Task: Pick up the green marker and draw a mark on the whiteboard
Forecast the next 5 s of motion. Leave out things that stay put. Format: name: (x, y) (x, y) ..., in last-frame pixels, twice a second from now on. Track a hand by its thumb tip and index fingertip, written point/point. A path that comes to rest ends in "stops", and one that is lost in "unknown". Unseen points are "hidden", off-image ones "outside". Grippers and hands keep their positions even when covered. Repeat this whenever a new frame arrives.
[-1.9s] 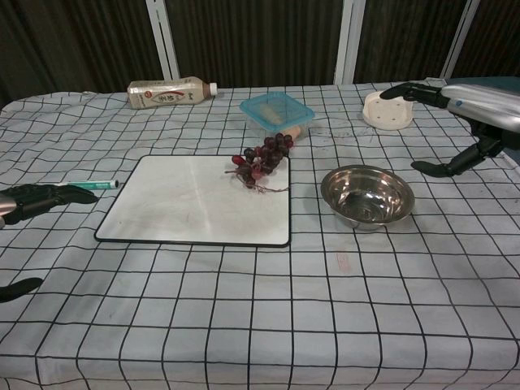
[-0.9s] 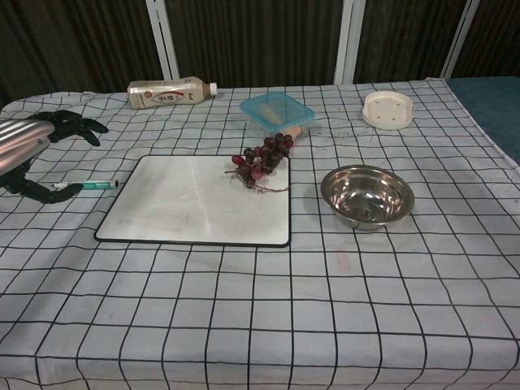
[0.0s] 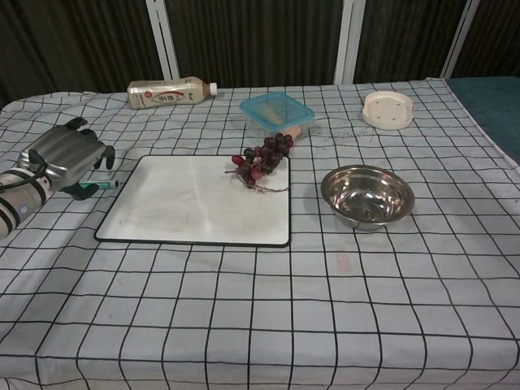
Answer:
green marker: (85, 185) (85, 185) (84, 187) (85, 184) (118, 162) (182, 163) (202, 184) (199, 191) (190, 195) (179, 192) (191, 190)
left hand: (98, 186)/(109, 168) (91, 192)/(99, 179) (88, 191)/(92, 181) (90, 189)/(92, 178) (125, 168)/(124, 155) (187, 170)/(186, 156) (207, 191)/(206, 176) (204, 197)/(203, 183) (195, 201)/(194, 187) (183, 198)/(182, 185) (195, 197)/(194, 182)

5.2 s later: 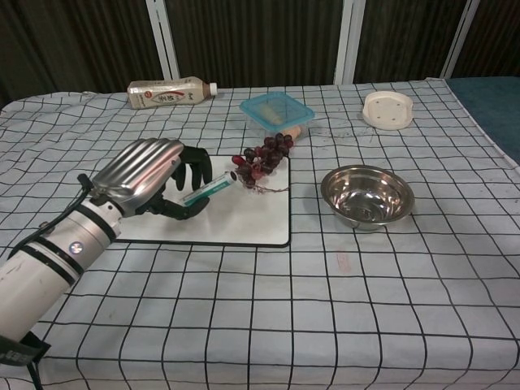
green marker: (206, 191) (216, 194) (214, 196) (209, 198) (205, 201) (190, 201) (177, 195) (132, 154) (33, 176) (52, 188) (50, 189)
left hand: (208, 198)/(207, 184) (218, 201)/(217, 187) (217, 202)/(215, 188) (213, 204)/(211, 191) (209, 207)/(208, 194) (195, 207)/(193, 193) (181, 200)/(180, 187) (135, 161)/(134, 147) (37, 183)/(36, 170) (39, 191)/(54, 166) outside

